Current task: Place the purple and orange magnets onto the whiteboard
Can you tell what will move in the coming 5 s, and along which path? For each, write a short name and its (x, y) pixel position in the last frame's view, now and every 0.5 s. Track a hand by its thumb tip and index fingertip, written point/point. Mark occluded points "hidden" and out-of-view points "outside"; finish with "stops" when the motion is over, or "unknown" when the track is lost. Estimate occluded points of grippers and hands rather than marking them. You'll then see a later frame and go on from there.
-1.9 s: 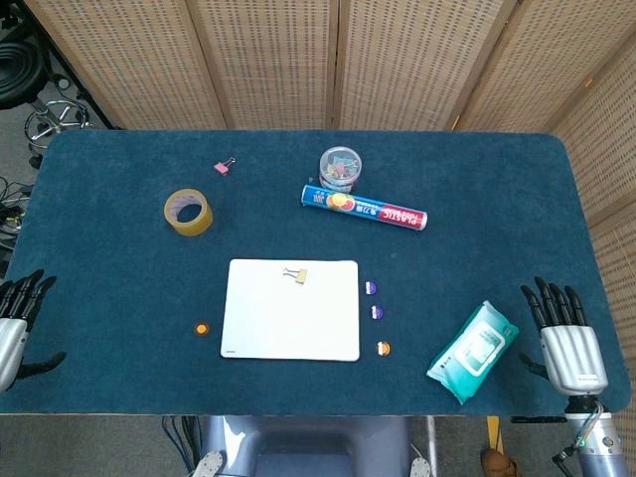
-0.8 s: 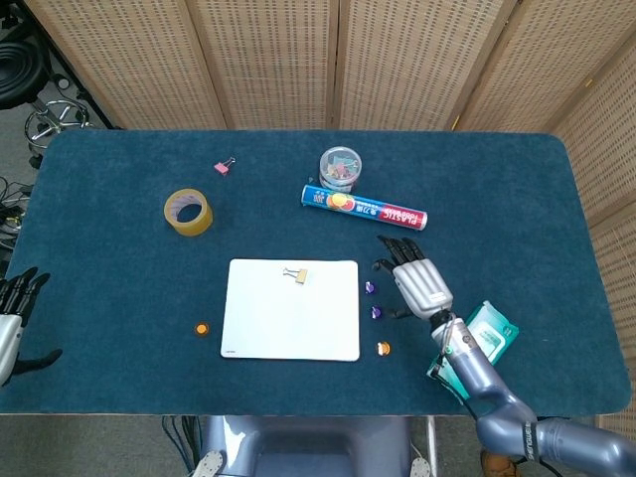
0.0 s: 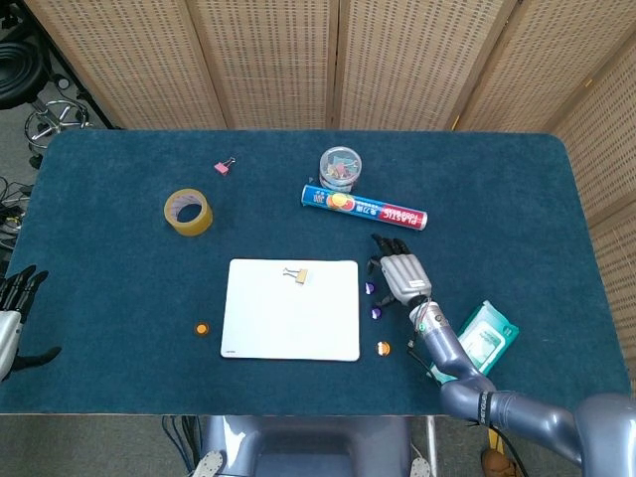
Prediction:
purple round magnet: (371, 288) (371, 288) (371, 288) (371, 289) (368, 287) (332, 292) (321, 298) stops
right robot hand: (376, 305)/(370, 272) (378, 304)/(372, 275) (376, 301)/(373, 279) (375, 298)/(373, 281) (371, 295)/(371, 279) (336, 299)/(335, 284) (325, 305)/(319, 280) (350, 315)/(340, 287) (373, 321)/(363, 292) (377, 322)/(369, 295) (378, 322)/(372, 301)

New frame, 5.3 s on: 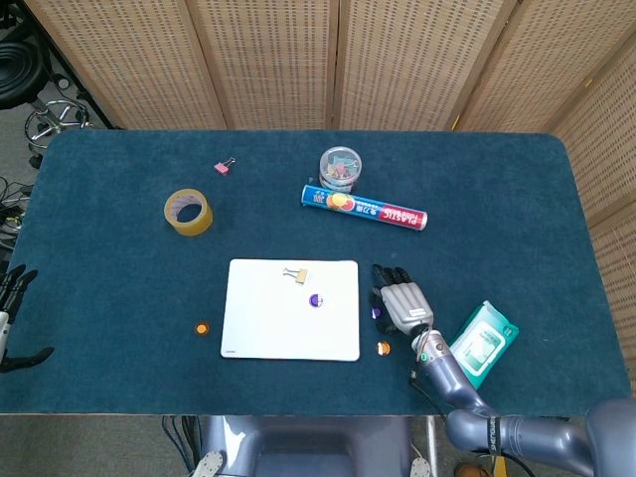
purple round magnet: (377, 312) (377, 313) (377, 313) (370, 311) (339, 314) (304, 323) stops
right robot hand: (378, 322)/(374, 304) (378, 321)/(375, 306) (378, 321)/(375, 306) (372, 319)/(369, 304) (341, 322)/(337, 307) (307, 330)/(301, 315) (305, 331)/(299, 316) (303, 328)/(289, 302) (338, 319)/(321, 290) (389, 353)/(375, 311) (390, 363)/(380, 329)

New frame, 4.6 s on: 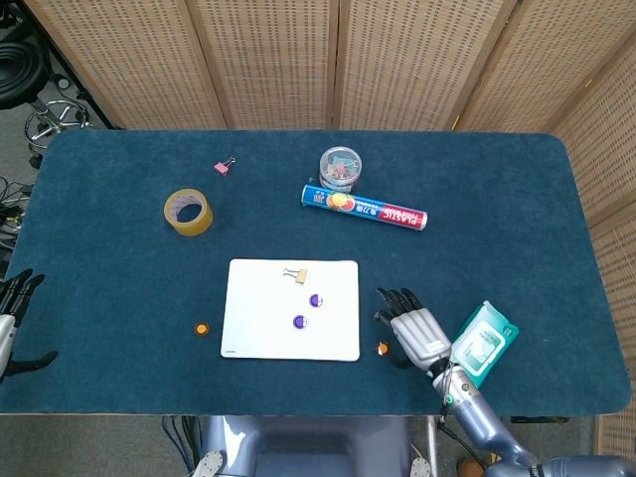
orange round magnet: (384, 349) (384, 349) (383, 348) (383, 348) (378, 346) (342, 342) (302, 345) (276, 350) (265, 347) stops
right robot hand: (391, 358)/(377, 320) (390, 364)/(381, 331) (388, 359)/(382, 336) (387, 356)/(383, 339) (382, 354)/(377, 338) (346, 350)/(340, 333) (306, 353)/(299, 336) (280, 358)/(272, 341) (269, 355)/(262, 339) (269, 350)/(255, 328) (302, 342)/(280, 299)

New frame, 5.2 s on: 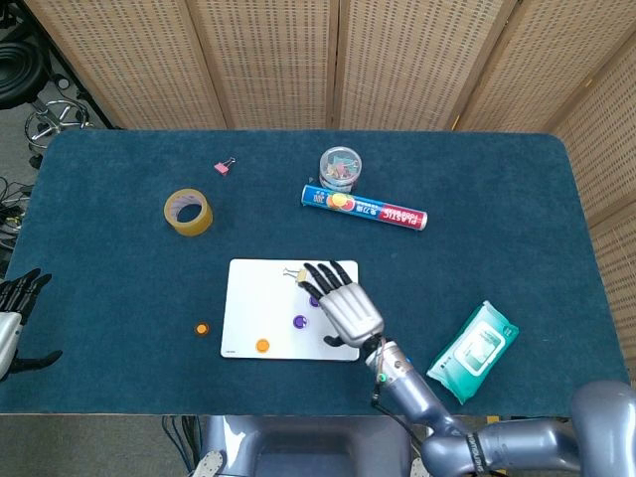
left robot hand: (62, 352)/(51, 275) (101, 344)/(104, 270) (167, 339)/(184, 291) (199, 338)/(212, 308) (197, 342)/(207, 316) (200, 341)/(210, 315) (200, 341)/(209, 316) (199, 340)/(206, 320) (201, 339)/(207, 322) (202, 337)/(207, 322) (207, 334)/(213, 318)
right robot hand: (325, 339)/(299, 283) (429, 334)/(411, 271) (505, 370)/(496, 295) (506, 368)/(503, 301) (508, 367)/(506, 301) (509, 367)/(507, 304) stops

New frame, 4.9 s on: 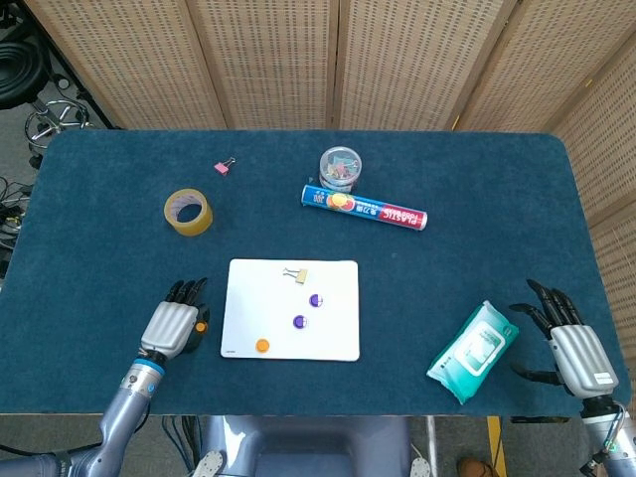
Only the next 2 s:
orange round magnet: (201, 327) (231, 320) (262, 322) (276, 325) (278, 326)
left robot hand: (201, 335)/(207, 320) (230, 328)/(236, 313) (260, 330)/(269, 315) (274, 333)/(282, 319) (276, 334)/(284, 316)

